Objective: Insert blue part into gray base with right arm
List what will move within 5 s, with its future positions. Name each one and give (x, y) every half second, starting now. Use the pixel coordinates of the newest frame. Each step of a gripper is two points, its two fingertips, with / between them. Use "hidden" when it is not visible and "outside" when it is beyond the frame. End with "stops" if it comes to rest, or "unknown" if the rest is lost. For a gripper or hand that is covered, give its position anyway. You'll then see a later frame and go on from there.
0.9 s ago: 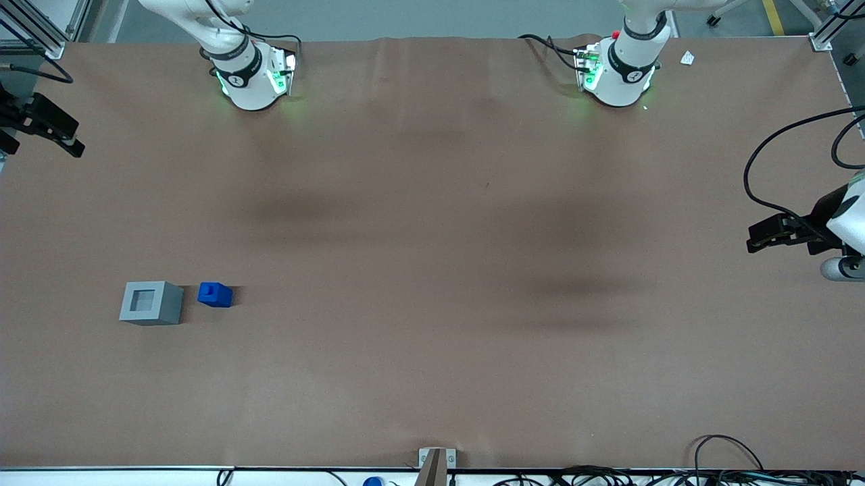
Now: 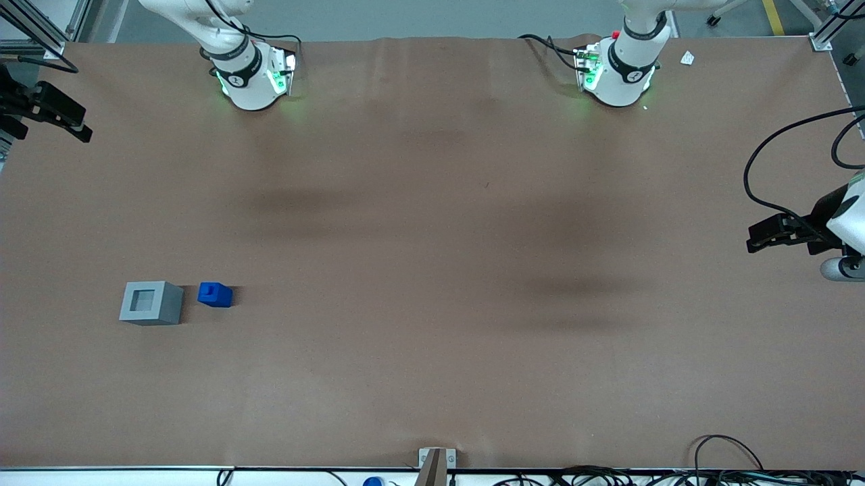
gripper: (31, 136)/(89, 138) (37, 148)/(92, 152) (66, 181)/(118, 183) (134, 215)/(182, 218) (172, 257)/(214, 260) (187, 273)/(224, 276) (196, 279)/(232, 281) (196, 281)/(231, 283) (193, 286)/(227, 288) (198, 289)/(227, 290) (203, 290)/(222, 291)

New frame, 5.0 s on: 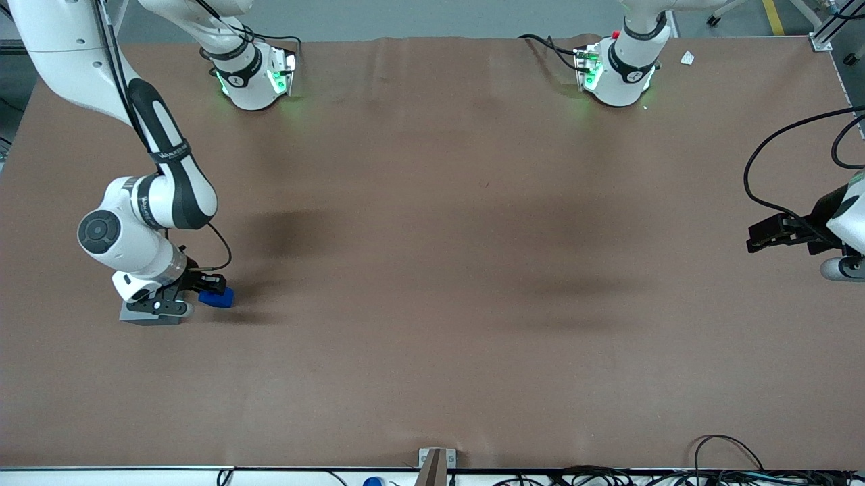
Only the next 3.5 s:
blue part: (216, 296) (162, 286) (130, 286) (132, 294) stops
gripper: (203, 290)/(221, 291) (146, 282)/(166, 283) (114, 284)/(135, 281) (116, 292)/(136, 291) (116, 296)/(137, 295) (104, 301)/(138, 299) (48, 272)/(92, 273) (25, 176)/(79, 178)

